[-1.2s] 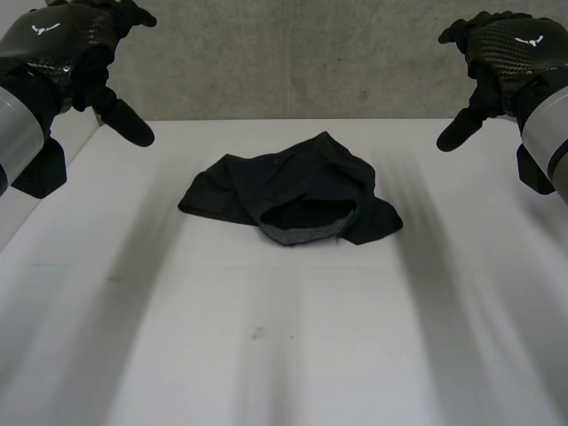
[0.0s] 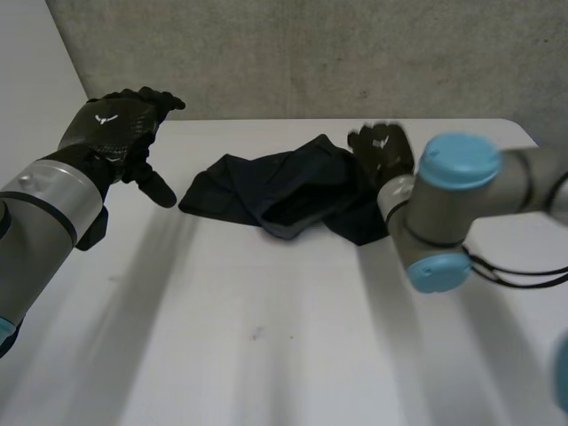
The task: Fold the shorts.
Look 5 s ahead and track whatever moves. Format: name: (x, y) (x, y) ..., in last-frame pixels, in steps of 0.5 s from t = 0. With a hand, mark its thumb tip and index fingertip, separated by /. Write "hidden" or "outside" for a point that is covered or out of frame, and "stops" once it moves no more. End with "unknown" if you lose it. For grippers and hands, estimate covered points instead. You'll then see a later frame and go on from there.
black shorts: (294, 190) (342, 204) (383, 250) (387, 248) (390, 246) (370, 242) (344, 236) (318, 231) (319, 239) (320, 248) (321, 253)
left robot hand: (170, 202)/(183, 106) (171, 217)/(184, 124) (184, 247)/(201, 158) (216, 240)/(236, 182) (248, 234)/(271, 206) (236, 199)/(257, 172) (214, 157)/(230, 124) (191, 115)/(204, 75) (200, 216)/(218, 170) (209, 317)/(233, 265) (214, 378)/(241, 321)
right robot hand: (358, 169)/(351, 145) (407, 144)/(397, 103) (480, 209)/(470, 141) (439, 251)/(430, 203) (399, 292)/(390, 265) (393, 243)/(384, 216) (396, 171)/(388, 139) (399, 99)/(391, 62) (422, 184)/(405, 141) (444, 268)/(418, 220) (458, 319)/(426, 267)

